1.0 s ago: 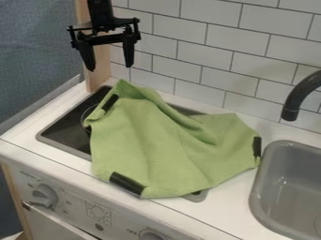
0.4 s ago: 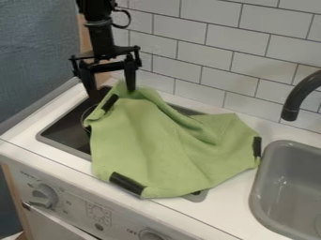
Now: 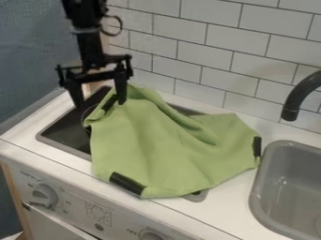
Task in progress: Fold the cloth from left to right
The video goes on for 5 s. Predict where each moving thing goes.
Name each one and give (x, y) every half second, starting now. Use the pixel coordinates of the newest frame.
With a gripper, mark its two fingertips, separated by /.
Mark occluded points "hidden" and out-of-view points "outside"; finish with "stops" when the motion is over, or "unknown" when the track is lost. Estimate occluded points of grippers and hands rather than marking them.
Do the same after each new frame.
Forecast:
green cloth with black tape: (166, 144) (166, 144) (166, 144) (165, 144) (166, 142) (169, 138) (160, 134) (140, 135) (132, 135) (141, 134) (151, 134)
black robot gripper: (79, 106)/(122, 104) (76, 130)/(119, 126) (76, 153)/(118, 151) (80, 162)/(118, 160) (90, 156)/(117, 157) (100, 146)/(113, 149) (86, 136)/(96, 137) (60, 129)/(69, 129) (59, 121)/(68, 120) (97, 113)/(107, 112) (135, 104)/(145, 104)

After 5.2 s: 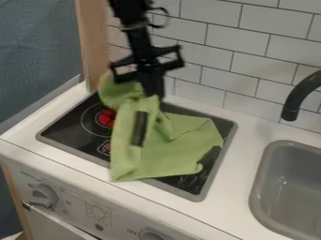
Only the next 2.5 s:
black robot gripper: (150, 101)/(160, 101) (171, 116)/(182, 120) (170, 124)/(189, 128) (161, 125)/(196, 128) (159, 114)/(198, 115) (155, 90)/(196, 86)

